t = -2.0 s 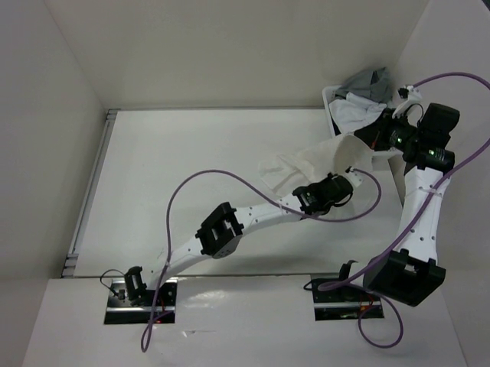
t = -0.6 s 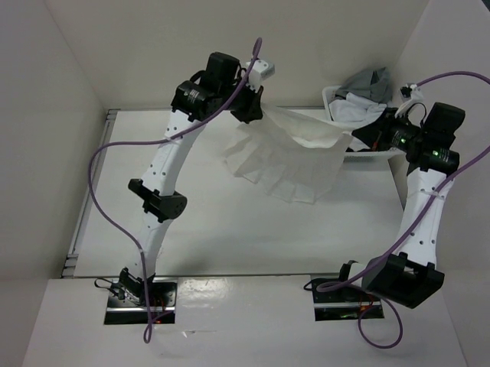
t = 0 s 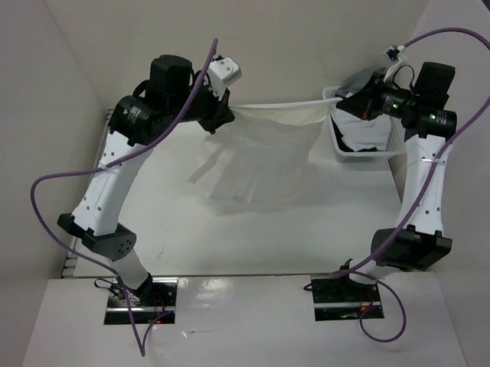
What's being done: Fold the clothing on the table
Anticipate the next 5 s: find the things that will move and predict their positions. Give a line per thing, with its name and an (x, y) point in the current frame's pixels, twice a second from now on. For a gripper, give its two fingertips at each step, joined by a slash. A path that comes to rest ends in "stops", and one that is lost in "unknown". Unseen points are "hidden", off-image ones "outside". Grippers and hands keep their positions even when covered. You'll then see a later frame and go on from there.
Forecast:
white pleated skirt: (262, 151) (240, 164) (225, 168) (224, 190) (225, 193) (227, 195) stops
robot's left gripper: (232, 116)/(232, 116) (200, 135)/(200, 135) (185, 147)/(185, 147) (176, 166)/(176, 166) (174, 196)/(174, 196) (189, 172)/(189, 172) (154, 138)/(174, 139) (144, 144)/(166, 147) (155, 159)/(174, 163) (183, 144)/(201, 149) (179, 148)/(198, 152)
robot's right gripper: (339, 103)/(339, 103) (292, 117)/(292, 117) (281, 131)/(281, 131) (283, 149)/(283, 149) (284, 174)/(284, 174) (267, 160)/(267, 160) (265, 133)/(285, 127) (297, 151)/(318, 143) (305, 159)/(325, 151) (299, 161)/(315, 155) (298, 162)/(314, 157)

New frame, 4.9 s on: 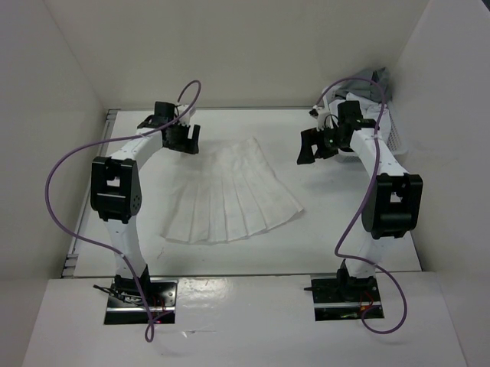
robot's left gripper: (180, 147)/(198, 151) (181, 156)/(194, 158) (177, 149)/(180, 149) (176, 160)/(183, 160) (173, 159)/(184, 161) (181, 146)/(191, 148) (181, 149)/(191, 151) (181, 151)/(191, 153) (186, 150)/(191, 151) (188, 154)/(189, 154) (189, 161)/(191, 162)
robot's right gripper: (298, 162)/(314, 157) (298, 162)/(314, 157) (296, 160)/(310, 155) (267, 150)/(278, 145) (265, 152)/(277, 147) (265, 155)/(276, 151) (265, 155)/(277, 150) (265, 153)/(276, 148) (265, 153)/(276, 148) (258, 140)/(268, 135) (250, 147)/(258, 143)

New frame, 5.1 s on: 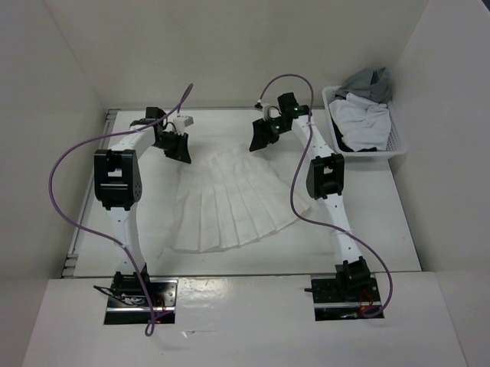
white pleated skirt: (232, 203) (232, 203) (232, 203) (232, 202) (231, 180) (230, 152) (230, 133) (235, 129) (241, 139) (237, 193) (238, 207)
robot's left gripper: (190, 162)/(191, 162) (190, 162)/(191, 162) (190, 164)/(191, 164) (190, 163)/(191, 164) (184, 133)/(185, 133) (181, 116)/(181, 116) (179, 86)/(179, 87) (189, 90)/(189, 90) (186, 110)/(186, 110) (186, 135)/(186, 135) (204, 164)/(204, 164)
robot's right gripper: (250, 150)/(258, 146) (252, 150)/(258, 146) (250, 149)/(255, 146) (252, 148)/(252, 148) (260, 121)/(260, 121) (275, 109)/(275, 109) (283, 97)/(283, 97) (280, 91)/(280, 91) (291, 109)/(291, 109) (282, 136)/(282, 136) (265, 167)/(265, 167)

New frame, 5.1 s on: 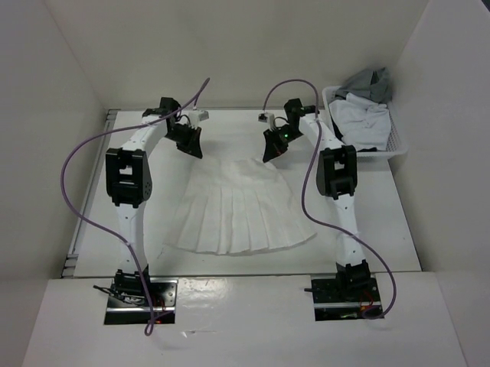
white pleated skirt: (239, 209) (235, 191) (234, 187) (234, 187) (234, 187) (234, 187) (235, 191) (237, 198) stops
robot's left gripper: (203, 157)/(203, 157) (190, 138)/(202, 143) (123, 119)/(149, 119) (113, 180)/(138, 177) (98, 182)/(125, 177) (99, 182)/(125, 177) (99, 181)/(125, 177) (99, 181)/(126, 176) (130, 171)/(152, 174) (179, 158)/(193, 163) (193, 150)/(199, 153)
robot's right gripper: (264, 161)/(264, 161) (262, 136)/(276, 128) (261, 129)/(280, 118) (224, 154)/(241, 142) (227, 158)/(247, 149) (228, 160)/(248, 154) (226, 172)/(247, 166) (234, 181)/(256, 176) (221, 152)/(244, 143) (275, 156)/(295, 144) (284, 156)/(305, 146)

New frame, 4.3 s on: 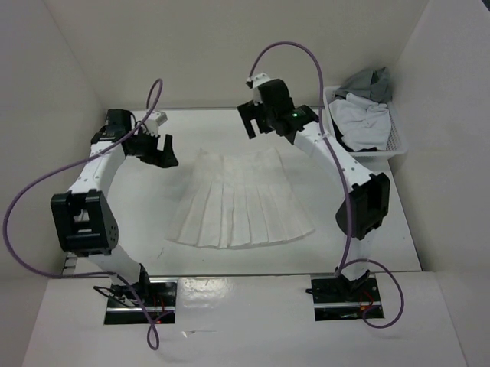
white pleated skirt: (238, 202) (238, 202) (238, 202) (238, 202) (238, 202) (238, 202) (238, 203) (234, 194) (227, 162) (221, 162) (220, 180)
robot's left gripper: (161, 157)/(178, 163) (189, 151)/(198, 155) (193, 152)/(200, 154) (203, 153)/(205, 154) (204, 155)/(204, 155) (202, 156)/(202, 156) (201, 156)/(201, 156) (200, 156)/(200, 156) (193, 109)/(193, 109) (189, 122)/(189, 122) (182, 160)/(182, 160)
robot's right gripper: (250, 129)/(273, 118) (283, 159)/(303, 148) (284, 153)/(303, 143) (280, 153)/(299, 144) (275, 139)/(290, 134) (273, 155)/(280, 153) (270, 153)/(275, 152) (267, 152)/(267, 152) (275, 120)/(275, 120) (270, 132)/(270, 132) (253, 157)/(253, 157)

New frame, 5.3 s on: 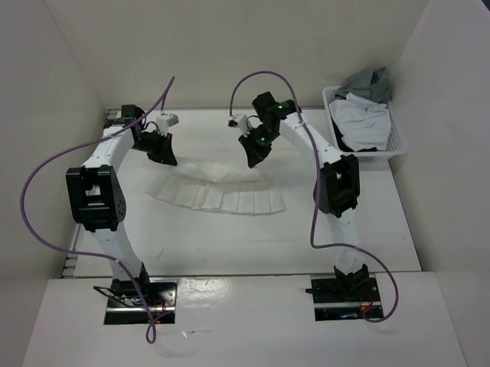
white pleated skirt: (219, 189) (217, 189) (215, 190) (214, 190) (214, 190) (214, 190) (214, 190) (214, 190) (218, 188) (229, 181) (232, 179)
robot's left gripper: (177, 164)/(177, 164) (163, 170)/(174, 175) (142, 179)/(159, 182) (103, 183)/(127, 179) (86, 194)/(113, 186) (88, 195)/(114, 187) (90, 195)/(115, 187) (90, 195)/(116, 187) (91, 196)/(116, 187) (97, 192)/(122, 186) (148, 182)/(166, 187)
robot's right gripper: (250, 166)/(250, 166) (242, 194)/(244, 189) (251, 231)/(253, 213) (214, 203)/(227, 186) (208, 207)/(228, 197) (206, 205)/(227, 196) (206, 187)/(229, 179) (211, 188)/(233, 183) (214, 189)/(235, 179) (230, 180)/(243, 164) (225, 176)/(235, 159)

